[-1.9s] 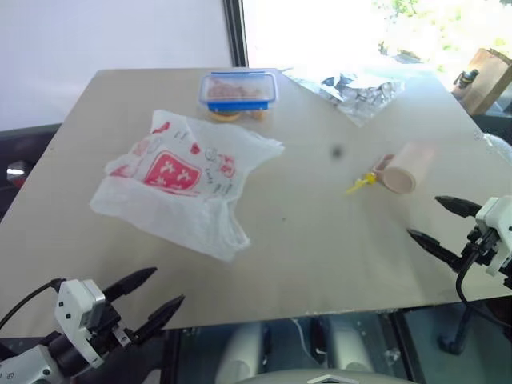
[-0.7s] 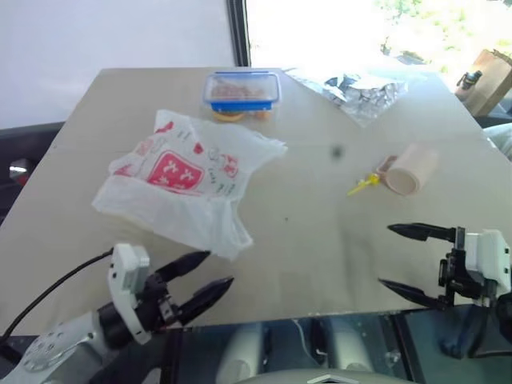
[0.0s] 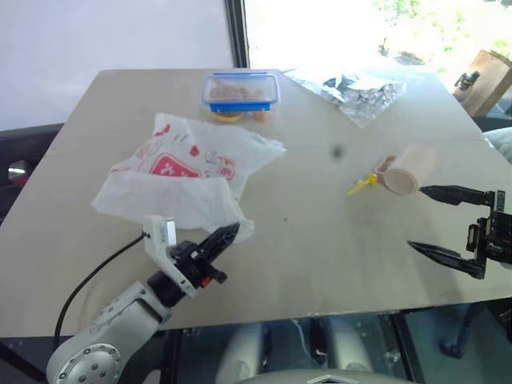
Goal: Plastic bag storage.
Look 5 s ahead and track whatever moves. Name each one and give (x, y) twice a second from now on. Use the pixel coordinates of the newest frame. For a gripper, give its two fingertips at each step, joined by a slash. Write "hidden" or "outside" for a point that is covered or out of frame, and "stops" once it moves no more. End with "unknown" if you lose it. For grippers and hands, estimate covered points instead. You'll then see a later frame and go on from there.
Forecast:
white plastic bag with red print: (186, 176) (168, 162) (165, 174) (163, 170) (158, 172) (152, 182) (154, 186) (124, 158) (96, 132) (176, 149) (222, 137)
small yellow plastic toy: (364, 183) (361, 183) hidden (361, 181) (323, 183) (221, 185) (235, 188) (242, 173) (258, 148) (268, 143) (292, 118)
pink mug: (408, 170) (406, 170) (408, 168) (406, 169) (404, 168) (406, 165) (406, 165) hidden hidden hidden (398, 162)
left gripper: (236, 224)/(239, 224) (142, 160)/(146, 162) (137, 158)/(142, 161) (134, 145)/(139, 148) (131, 144)/(136, 147) (113, 168)/(118, 171) (97, 186)/(102, 189) outside outside (230, 50)/(235, 54) (229, 20)/(234, 21)
right gripper: (418, 190)/(407, 242) (349, 168)/(334, 205) (366, 165)/(360, 191) (365, 177)/(364, 184) (325, 181)/(324, 186) (226, 184)/(225, 188) (237, 187)/(236, 191) (245, 174)/(244, 178) (261, 150)/(260, 155) (271, 146)/(270, 151) (294, 122)/(293, 126)

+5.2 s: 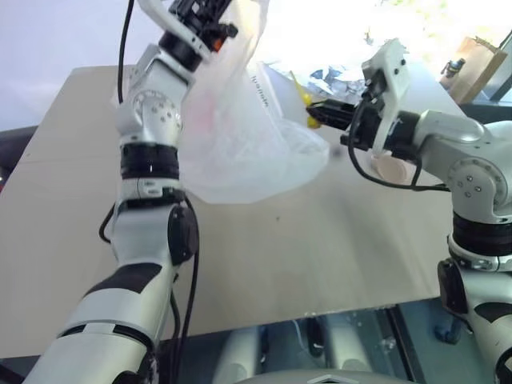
white plastic bag with red print: (232, 124) (217, 137) (211, 139) (219, 116) (235, 130) (246, 134) (244, 138) stops
small yellow plastic toy: (306, 102) (268, 138) (239, 161) (297, 99) (252, 152) (235, 163) (233, 163) stops
pink mug: (398, 162) (400, 162) (400, 161) (392, 158) (396, 158) (402, 162) (401, 163) (399, 165) (373, 182) (350, 182) (307, 171)
left gripper: (228, 0)/(233, 0) (212, 29)/(216, 32) (183, 52)/(187, 55) (181, 74)/(186, 77) (209, 148)/(212, 151) (208, 150)/(211, 151) (212, 150)/(216, 152) (217, 151)/(220, 153) (211, 149)/(214, 151) (211, 144)/(214, 147) (208, 147)/(211, 149)
right gripper: (307, 106)/(306, 110) (269, 142)/(268, 146) (241, 163)/(240, 167) (297, 103)/(295, 107) (265, 144)/(261, 152) (300, 127)/(288, 148) (350, 136)/(342, 149) (399, 145)/(397, 149) (396, 173)/(389, 178) (373, 177)/(364, 185) (326, 162)/(322, 165)

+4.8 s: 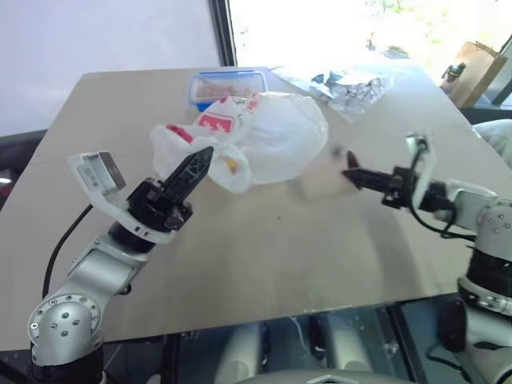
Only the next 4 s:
white plastic bag with red print: (242, 140) (239, 142) (228, 147) (233, 147) (256, 117) (278, 86) (302, 100) (310, 156) (308, 184)
pink mug: (326, 176) (279, 159) (247, 140) (258, 162) hidden hidden hidden hidden hidden
left gripper: (210, 146)/(214, 148) (204, 146)/(207, 149) (197, 141)/(201, 144) (179, 125)/(183, 128) (150, 65)/(155, 66) (122, 4)/(127, 4) (172, 26)/(176, 26) (219, 145)/(227, 151) (190, 213)/(217, 233)
right gripper: (346, 169)/(342, 173) (294, 148)/(290, 152) (255, 124)/(249, 132) (304, 115)/(290, 140) (368, 59)/(359, 72) (432, 4)/(428, 4) (434, 38)/(430, 38) (398, 197)/(388, 204) (433, 234)/(400, 258)

